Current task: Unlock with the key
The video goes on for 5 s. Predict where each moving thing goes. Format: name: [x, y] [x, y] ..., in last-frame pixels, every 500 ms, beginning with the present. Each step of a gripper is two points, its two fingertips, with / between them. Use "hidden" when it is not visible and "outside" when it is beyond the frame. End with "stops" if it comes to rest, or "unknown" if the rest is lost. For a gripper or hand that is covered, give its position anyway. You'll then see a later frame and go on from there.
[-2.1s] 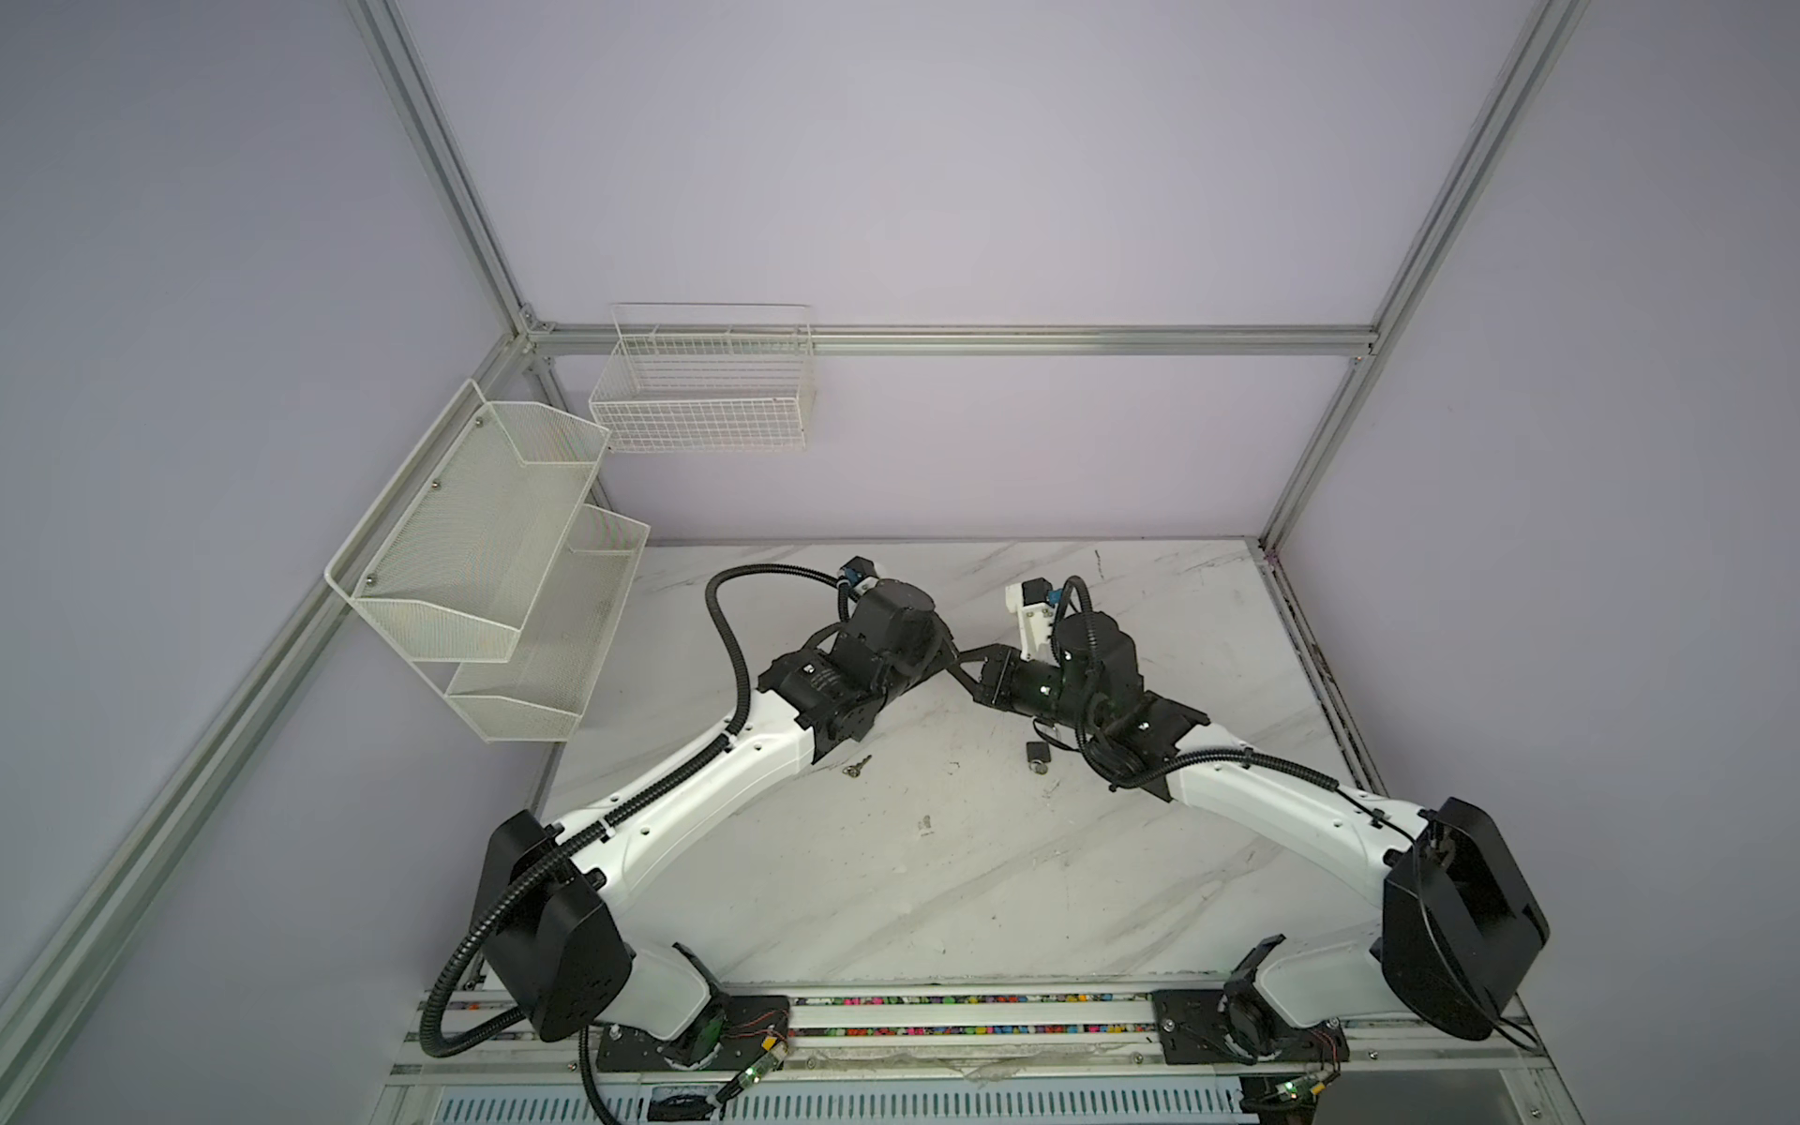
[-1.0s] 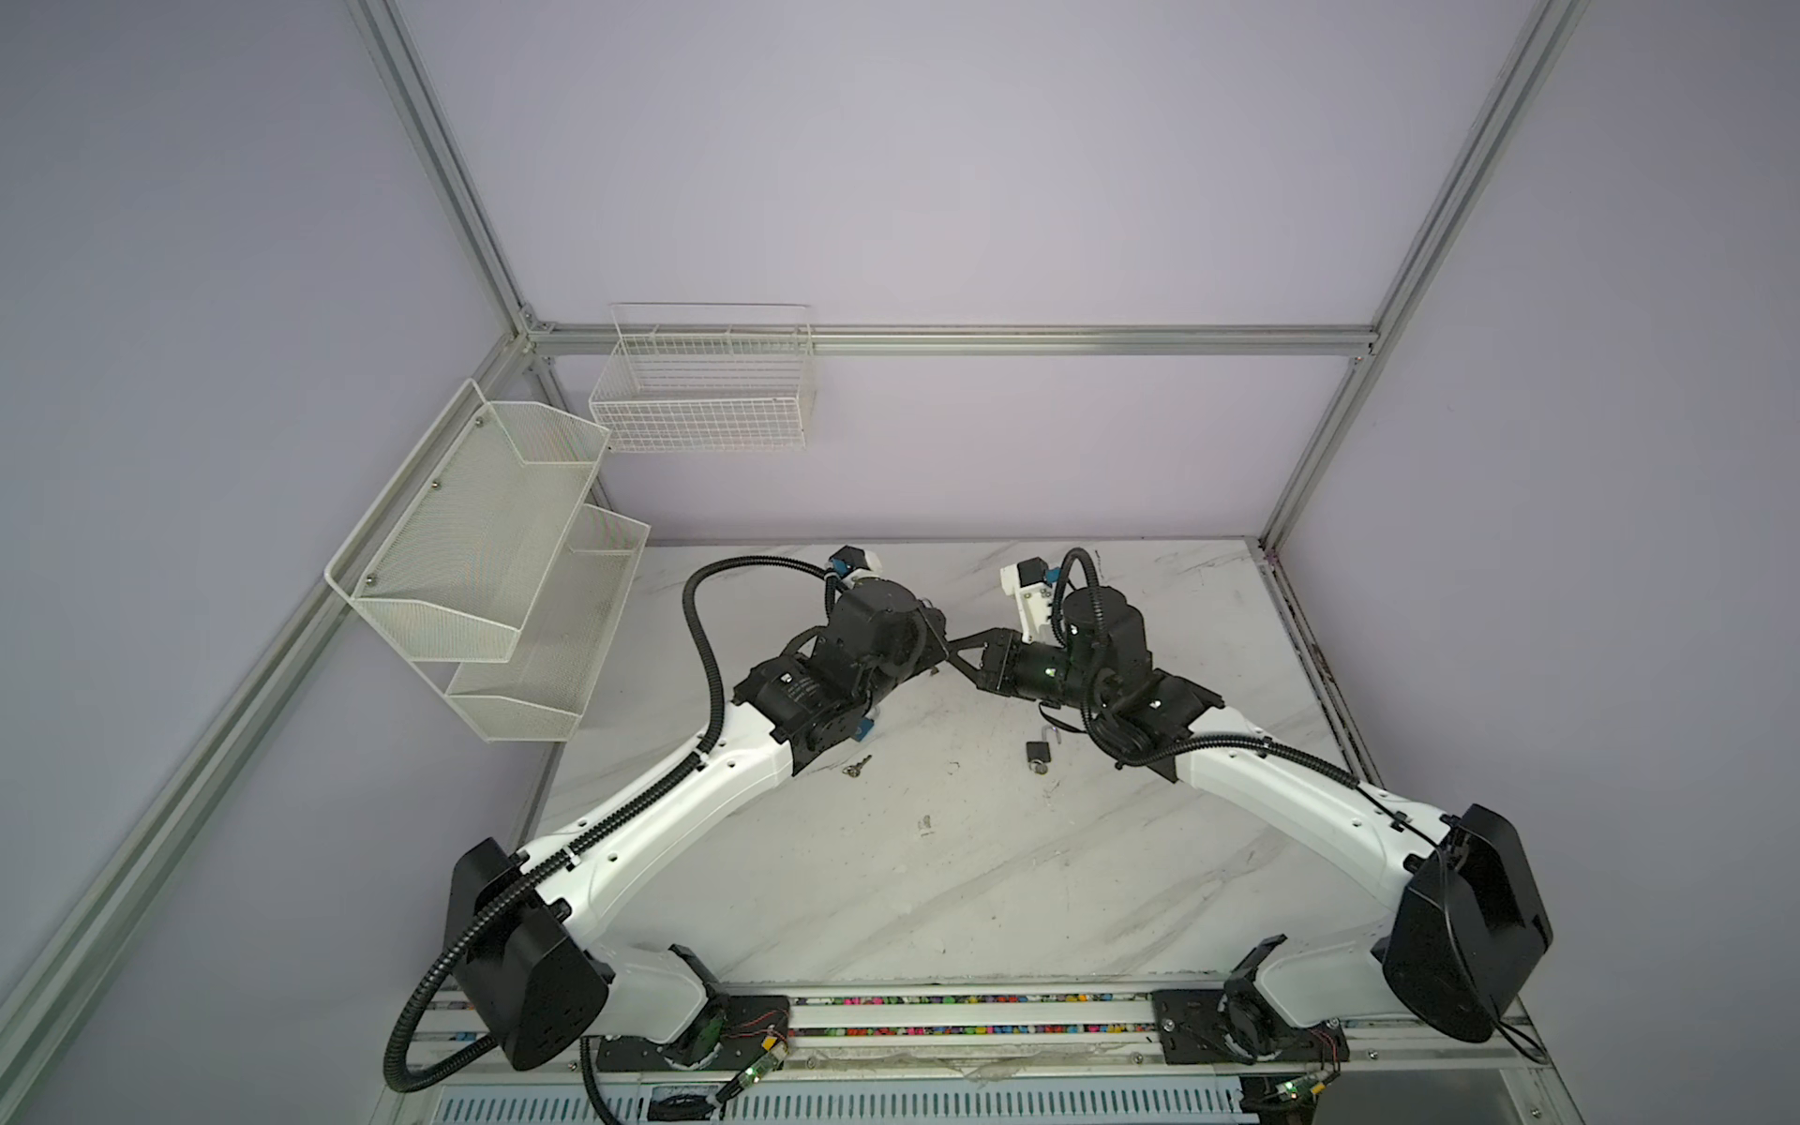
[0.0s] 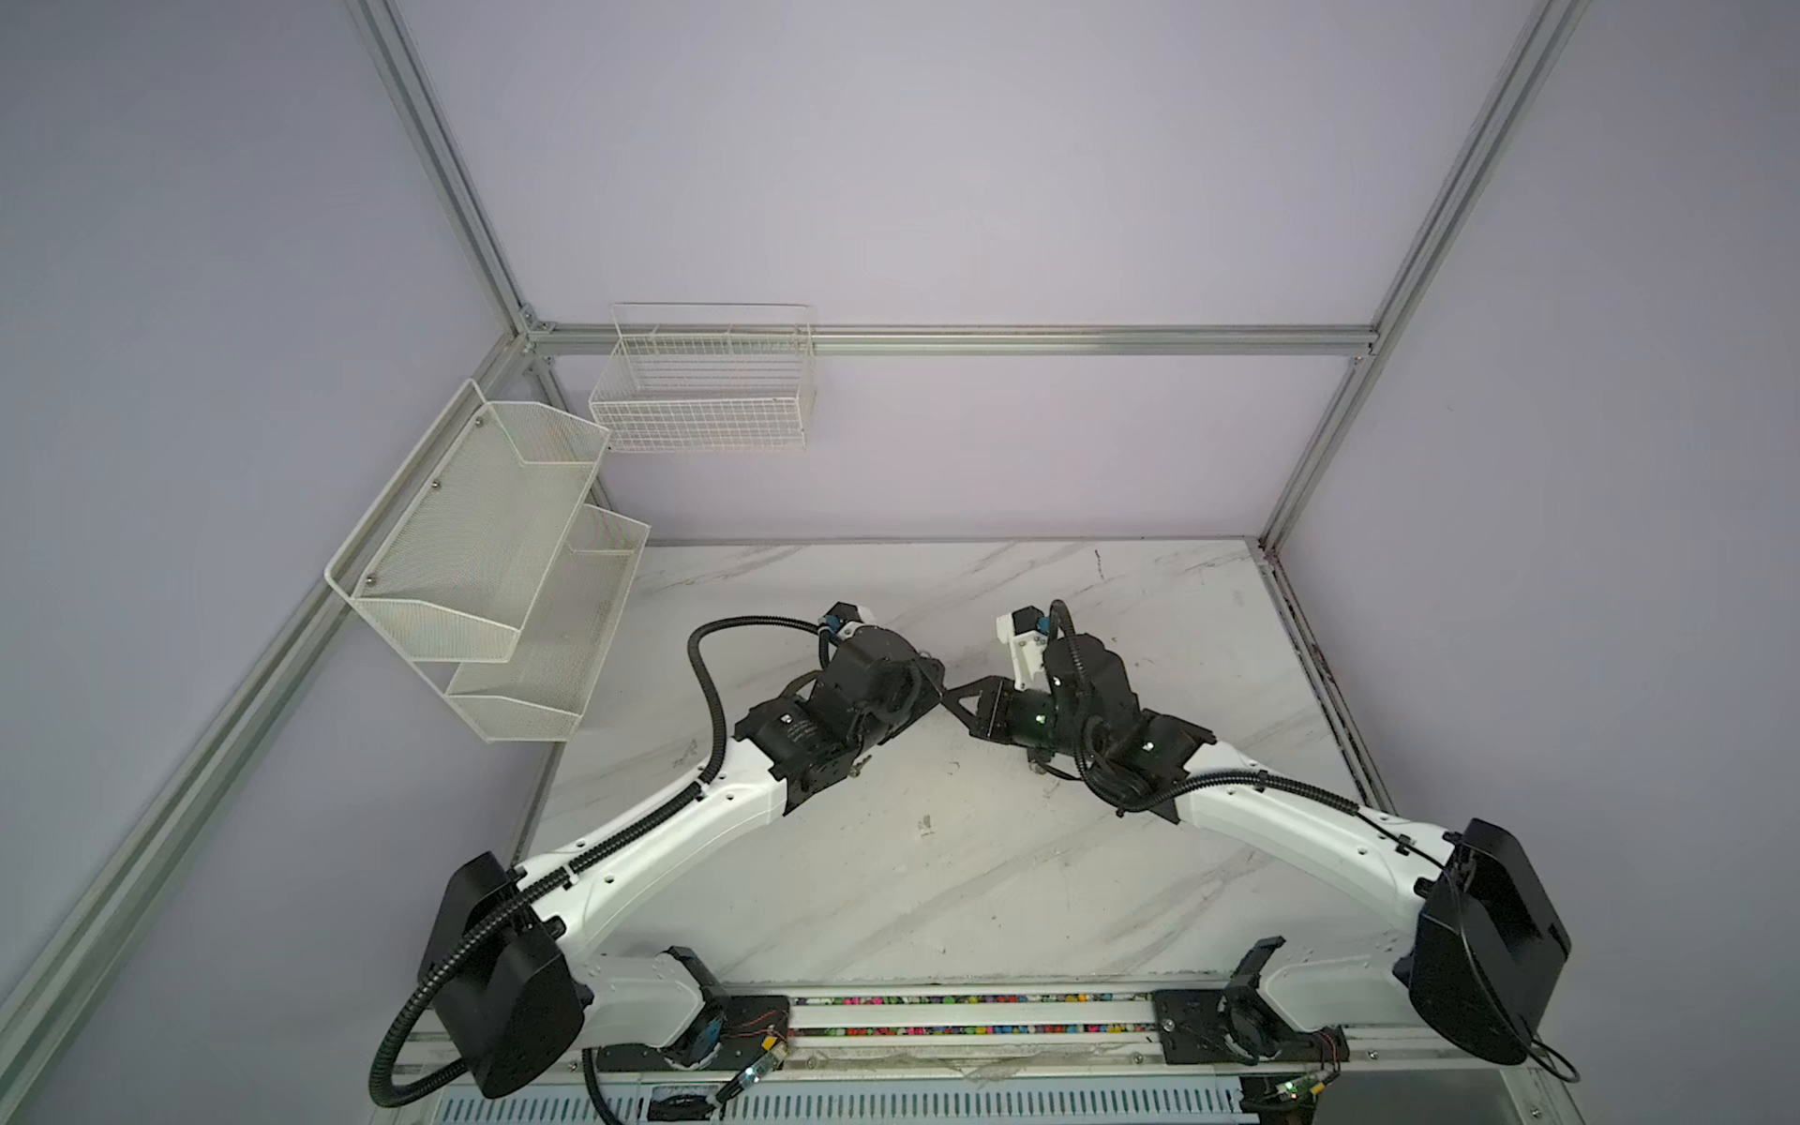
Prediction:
small blue padlock: hidden hidden hidden hidden hidden hidden hidden [928, 647] [930, 640] [934, 627] [941, 609]
robot's left gripper: [933, 680]/[943, 672] [928, 691]/[938, 682] [926, 689]/[935, 679] [916, 694]/[926, 684] [922, 688]/[932, 677] [928, 683]/[936, 673] [925, 676]/[934, 667] [929, 669]/[938, 660] [936, 652]/[945, 643] [936, 644]/[945, 637] [919, 645]/[938, 633]
robot's right gripper: [946, 694]/[949, 695] [945, 703]/[948, 703] [946, 701]/[949, 701] [929, 703]/[932, 703] [937, 694]/[940, 694] [933, 690]/[937, 690] [935, 681]/[938, 681] [936, 677]/[939, 677] [948, 663]/[951, 662] [945, 655]/[948, 655] [954, 633]/[956, 633]

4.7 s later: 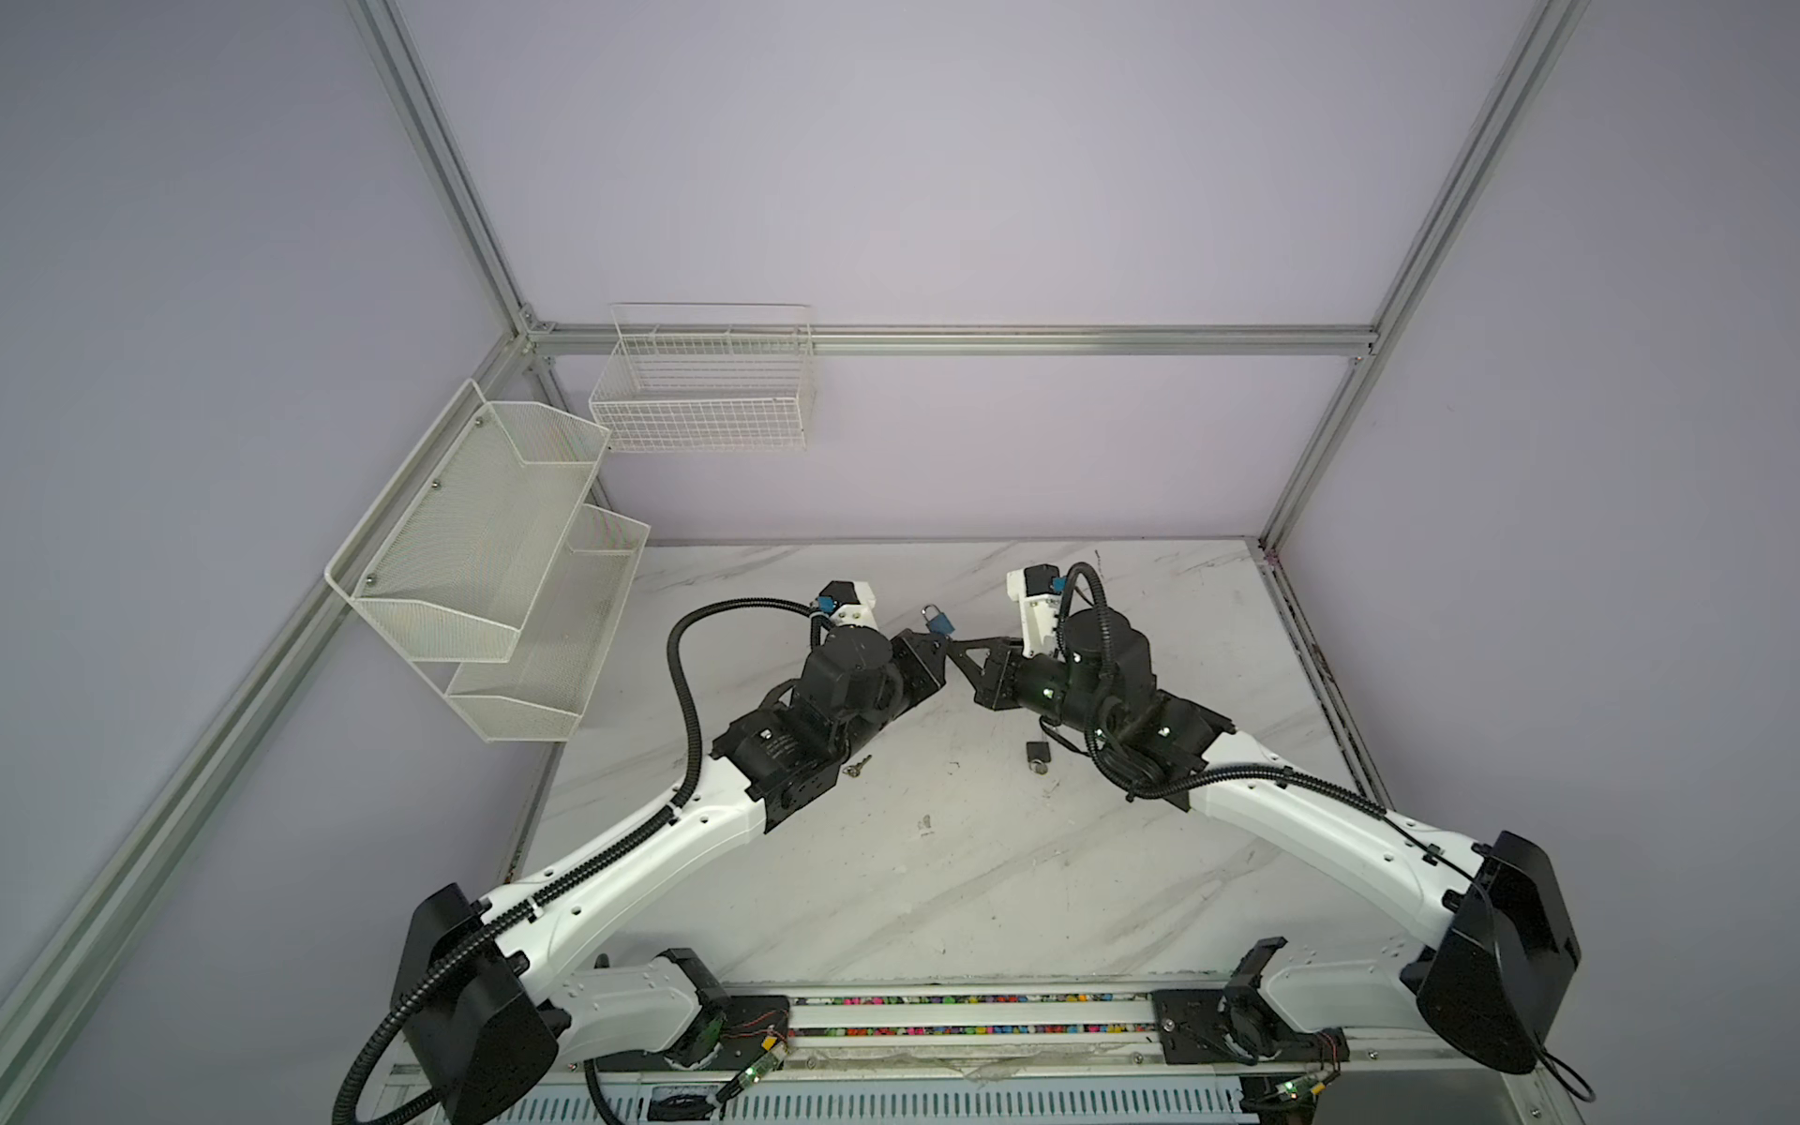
robot's left gripper: [939, 646]/[946, 640] [907, 643]/[931, 628] [928, 628]/[962, 606] [928, 624]/[962, 601] [935, 627]/[959, 606] [943, 627]/[960, 610] [945, 625]/[956, 614] [946, 611]/[957, 600] [943, 589]/[953, 578] stops
robot's right gripper: [948, 649]/[951, 649] [960, 629]/[963, 628] [960, 640]/[964, 639] [959, 638]/[963, 637] [955, 642]/[959, 641] [956, 644]/[960, 643] [954, 645]/[958, 644] [939, 654]/[959, 646] [978, 634]/[997, 628] [967, 620]/[978, 615] [960, 608]/[970, 604]

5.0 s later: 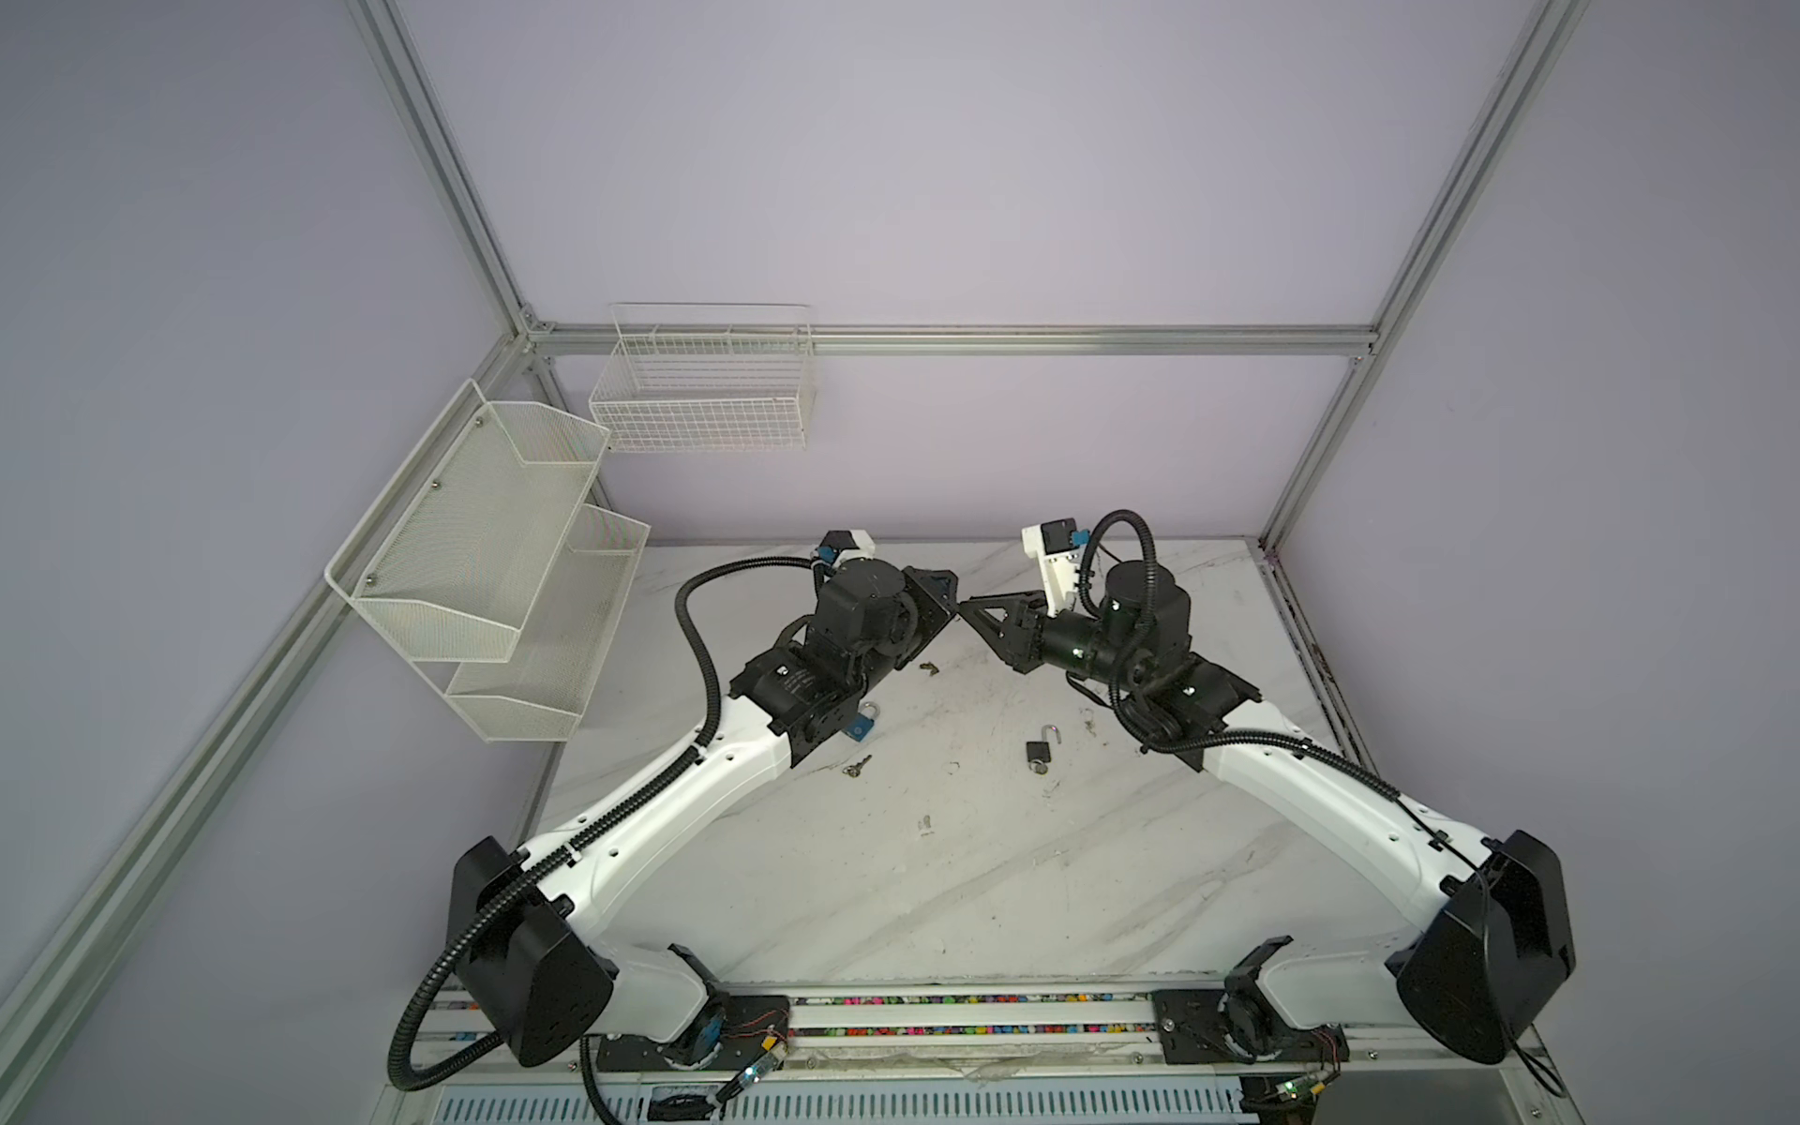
robot's right gripper: [960, 608]/[970, 604] [950, 607]/[957, 605] [950, 611]/[960, 609] [950, 618]/[969, 613] [948, 624]/[959, 622] [951, 623]/[953, 622] [951, 618]/[953, 618] [944, 626]/[946, 625] [943, 646]/[954, 642] [956, 639]/[974, 632] [959, 622]/[974, 618]

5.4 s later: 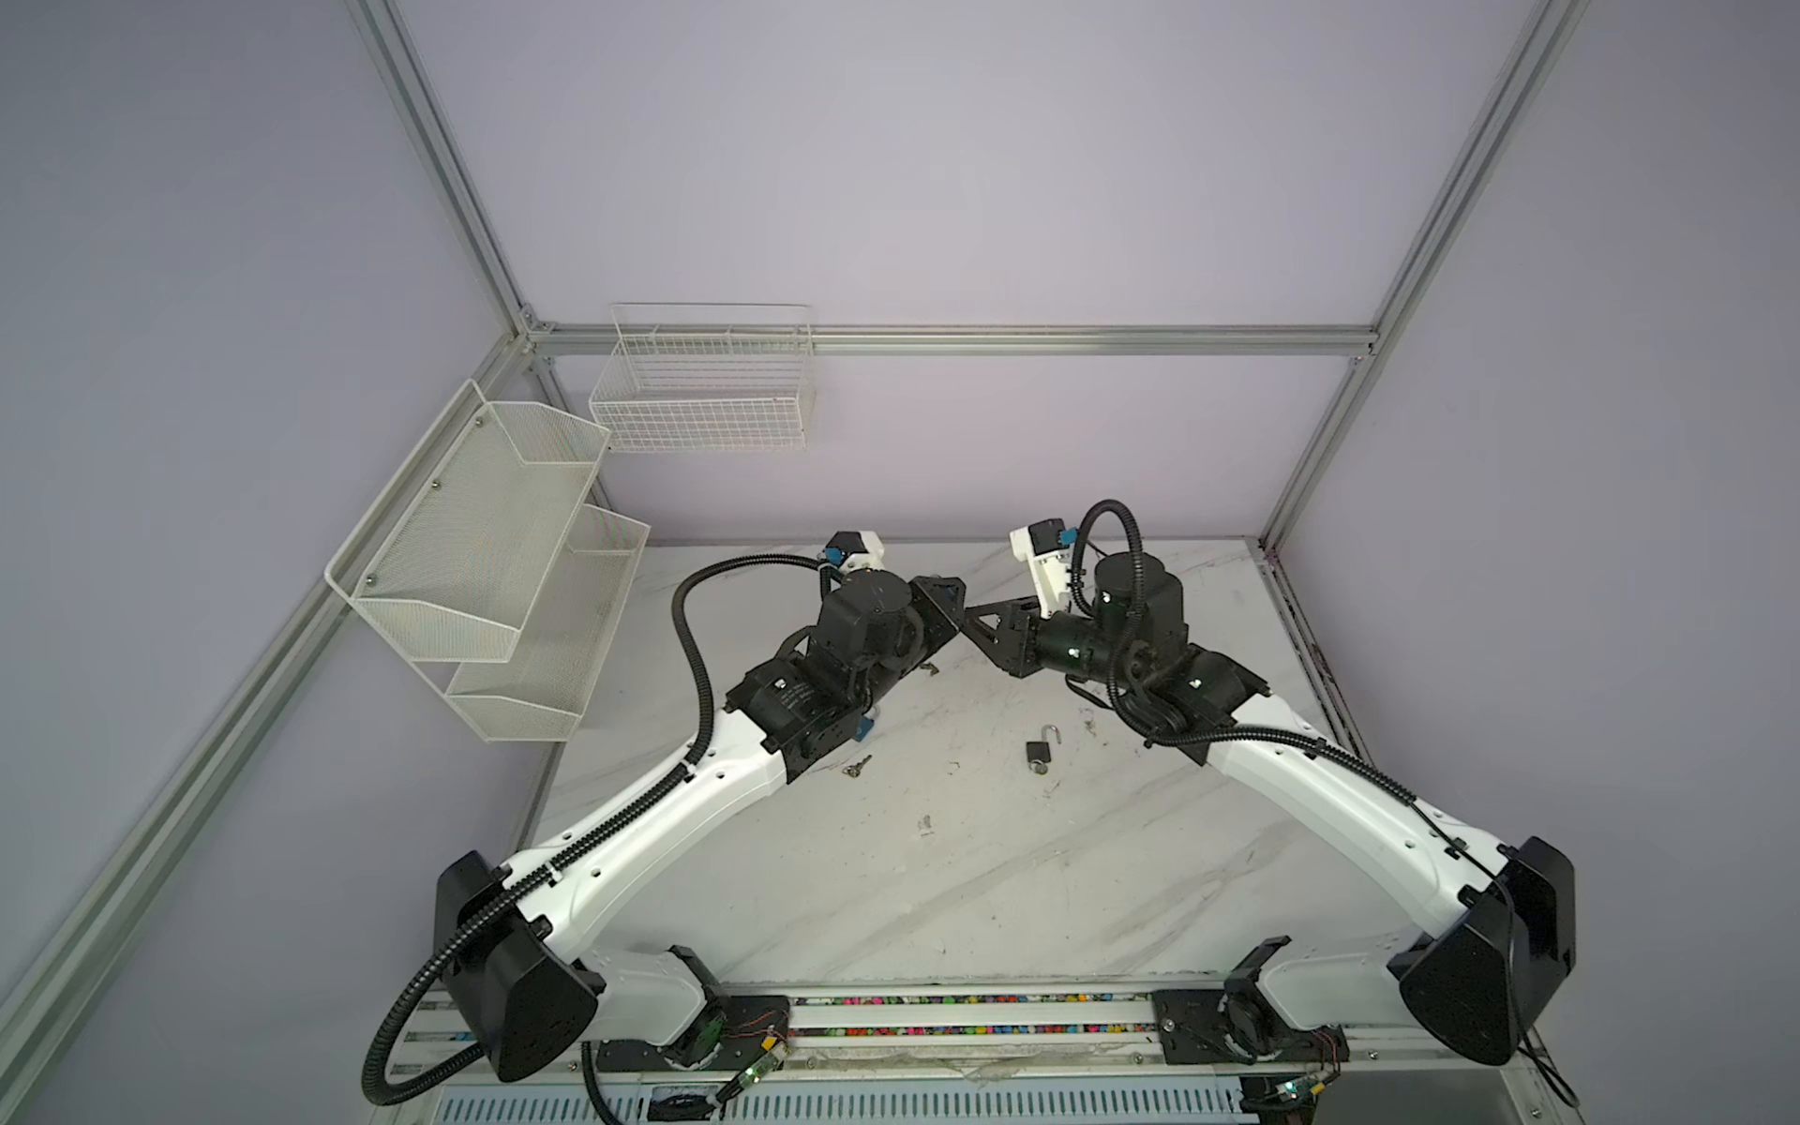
small blue padlock: hidden [951, 591] [942, 595] [937, 596] [933, 632] [938, 661] [947, 657] [953, 659] [951, 663] [955, 695] hidden
robot's left gripper: [949, 595]/[961, 585] [950, 592]/[962, 583] [945, 596]/[955, 586] [946, 595]/[955, 586] [921, 625]/[935, 626] [938, 658]/[952, 667] [947, 651]/[960, 661] [948, 658]/[961, 667] [948, 656]/[961, 666] [943, 677]/[957, 683] [959, 740]/[974, 740]
robot's right gripper: [955, 618]/[967, 614] [956, 610]/[962, 608] [952, 611]/[953, 611] [952, 611]/[953, 612] [977, 602]/[1004, 602] [959, 629]/[997, 621] [941, 630]/[982, 619] [951, 635]/[993, 624] [963, 656]/[1004, 644] [1014, 634]/[1064, 627] [1048, 653]/[1099, 659]

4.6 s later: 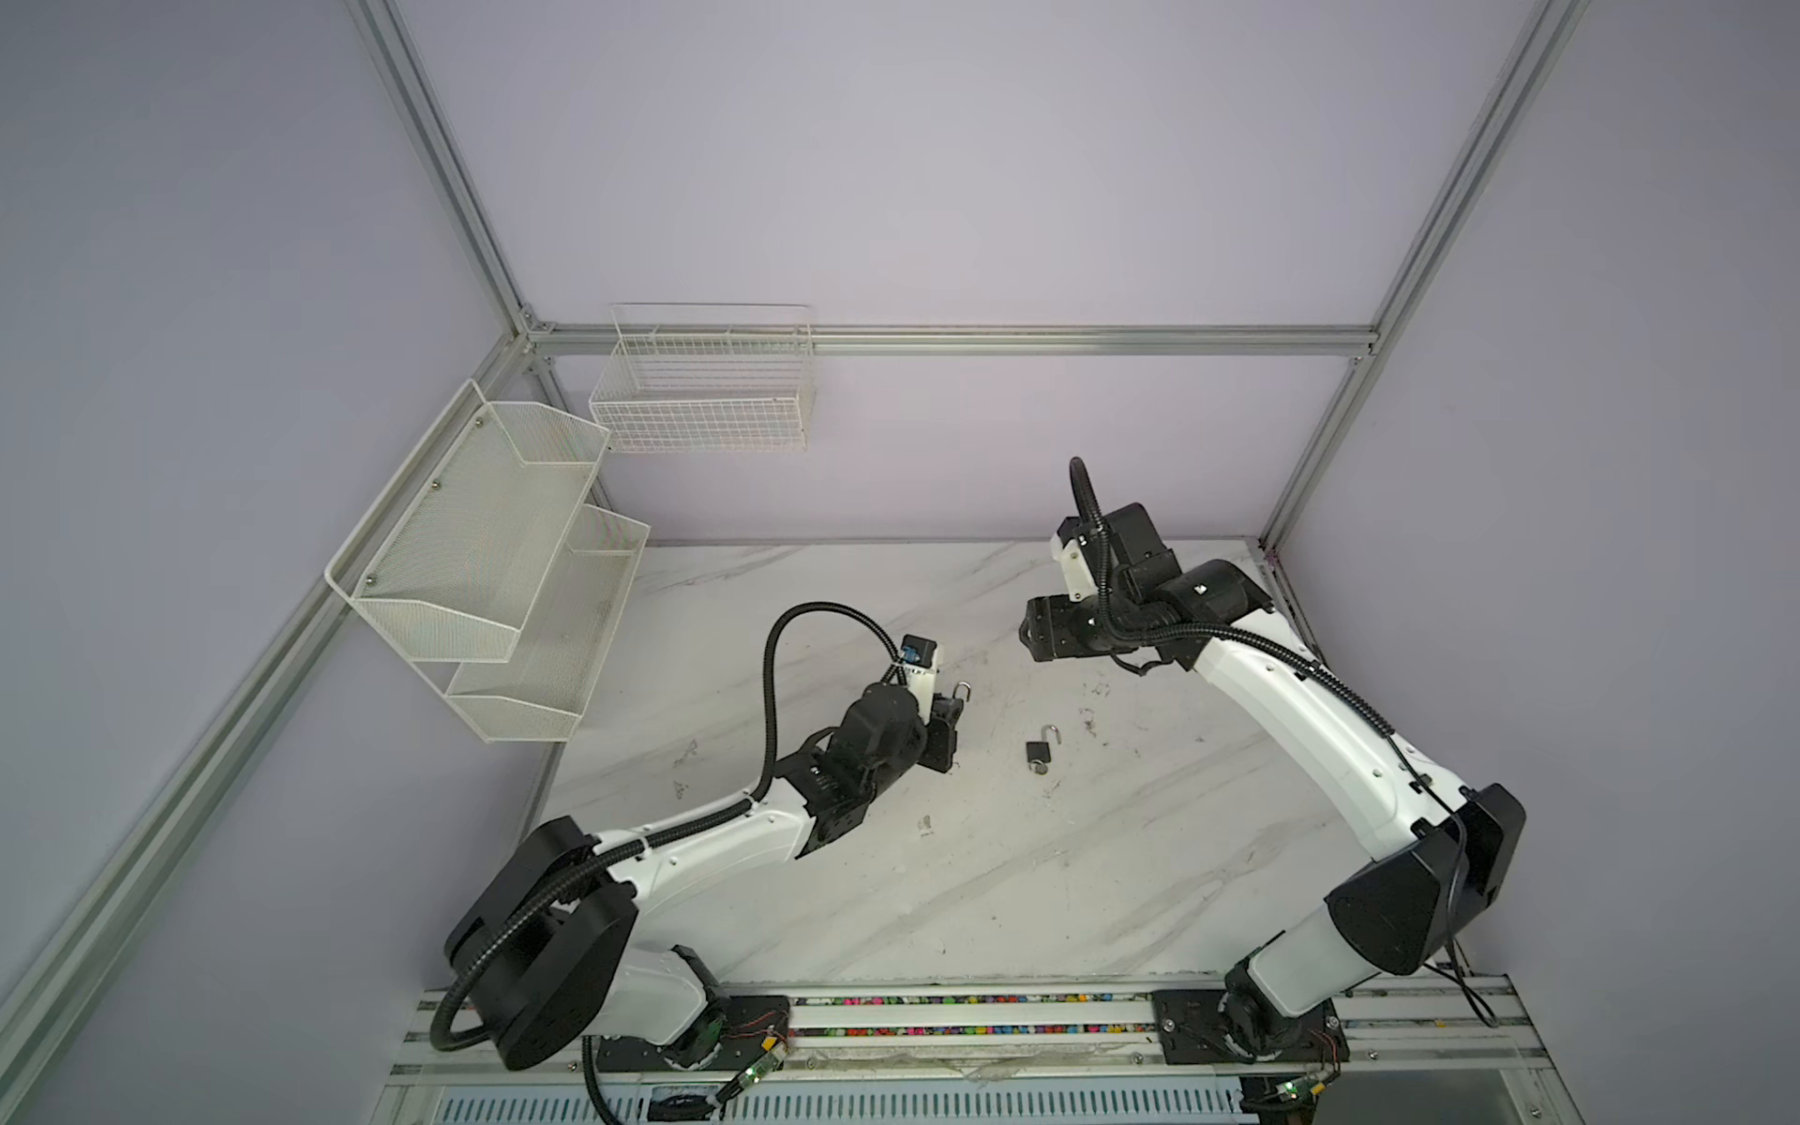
small blue padlock: [956, 703] hidden hidden hidden [965, 765] [965, 765] hidden hidden hidden hidden hidden
robot's left gripper: [946, 698]/[961, 703] [961, 747]/[976, 746] [958, 767]/[972, 765] [955, 770]/[977, 765] [948, 755]/[984, 745] [827, 677]/[867, 658] [729, 704]/[770, 682] [699, 713]/[736, 687] [695, 728]/[732, 700] [714, 735]/[751, 706] [721, 735]/[756, 706]
robot's right gripper: [1021, 635]/[1073, 630] [1049, 656]/[1100, 664] [1050, 657]/[1099, 667] [1046, 655]/[1093, 664] [1044, 653]/[1089, 664] [959, 680]/[1007, 684] [858, 746]/[903, 749] [843, 748]/[886, 753] [846, 769]/[891, 766] [886, 796]/[931, 785] [856, 774]/[888, 769]

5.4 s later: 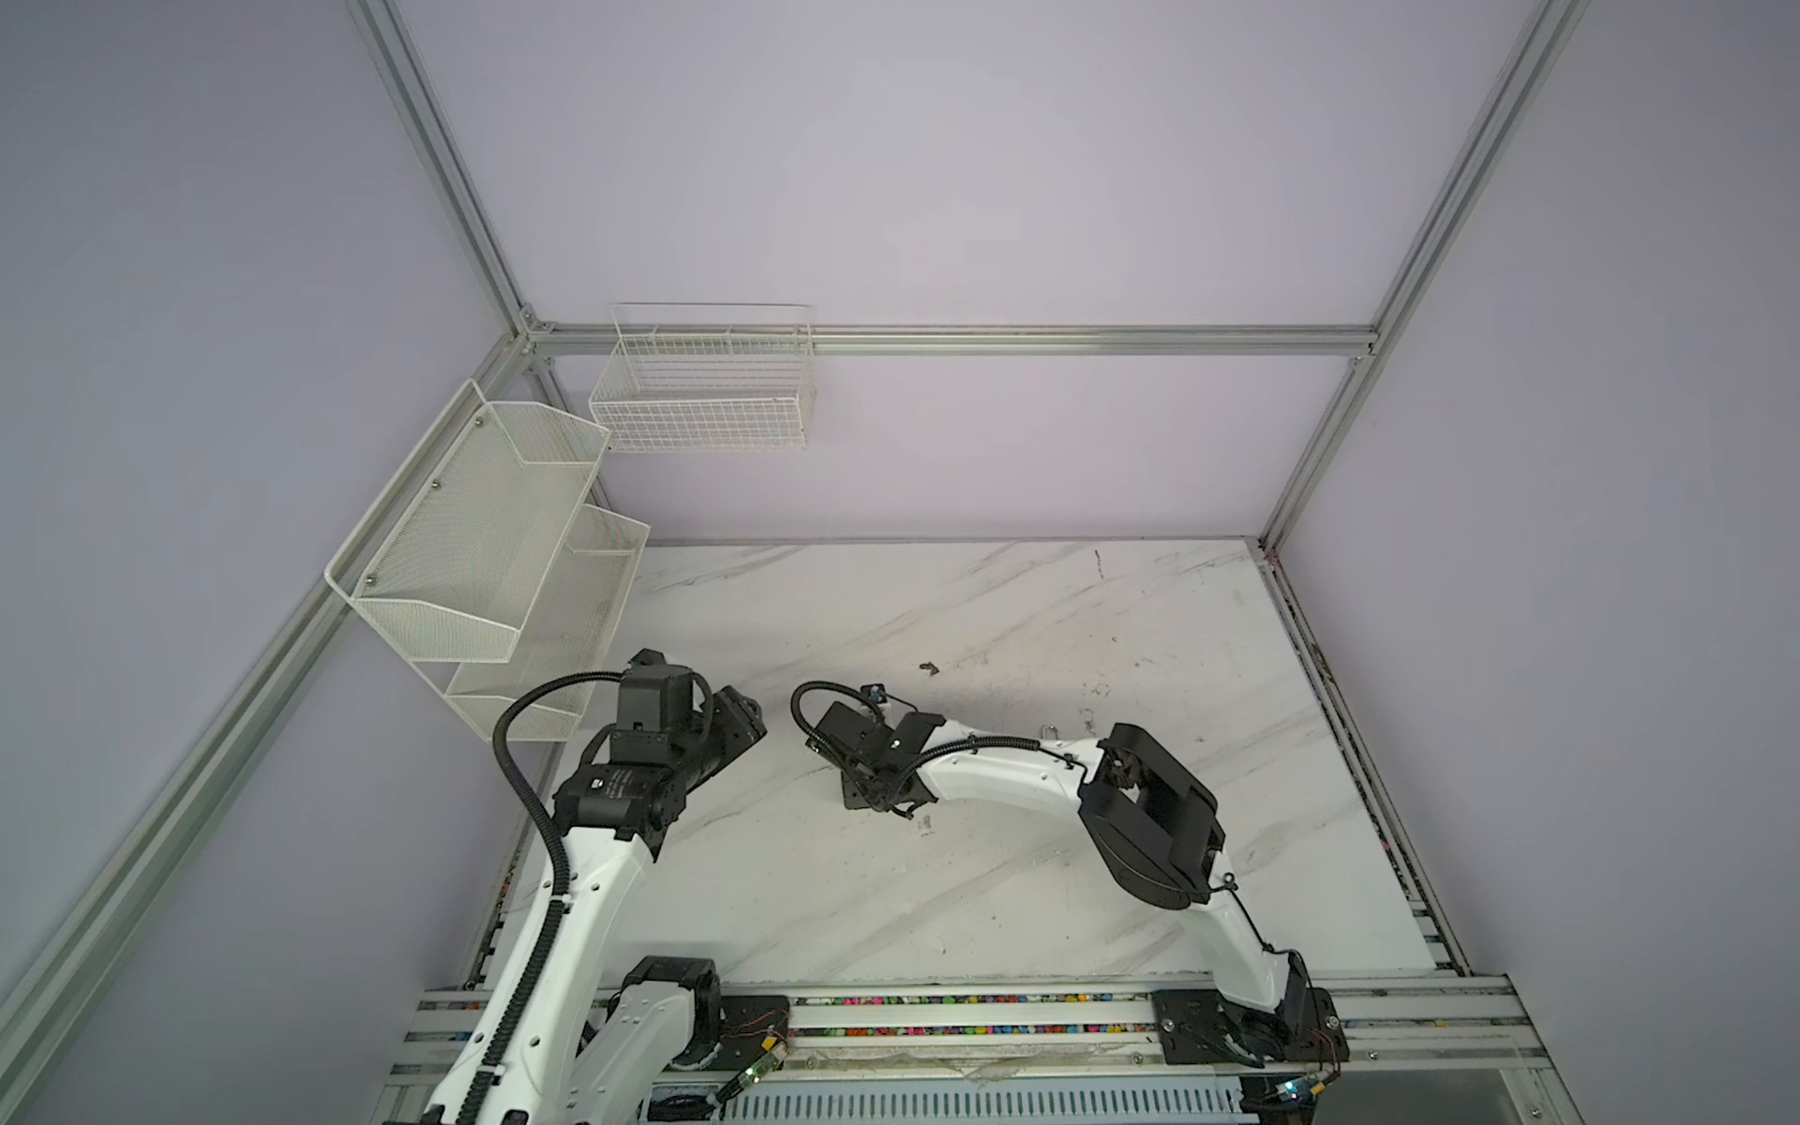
silver key: hidden hidden hidden hidden [893, 683] [895, 676] [886, 683] [880, 692] [883, 686] [893, 653] [897, 622]
robot's left gripper: [722, 734]/[757, 706] [728, 735]/[764, 706] [735, 736]/[769, 707] [775, 734]/[801, 701] [851, 704]/[870, 679] [867, 671]/[881, 653] [871, 677]/[884, 661] [875, 672]/[880, 666] [877, 670]/[878, 669] [883, 613]/[883, 612] [892, 574]/[892, 574]
robot's right gripper: [862, 780]/[890, 777] [871, 783]/[886, 780] [883, 780]/[886, 779] [908, 735]/[910, 734] [905, 692]/[907, 692] [904, 688]/[906, 687] [882, 694]/[885, 692] [884, 703]/[887, 702] [885, 706]/[889, 704] [899, 663]/[918, 658] [897, 635]/[902, 638]

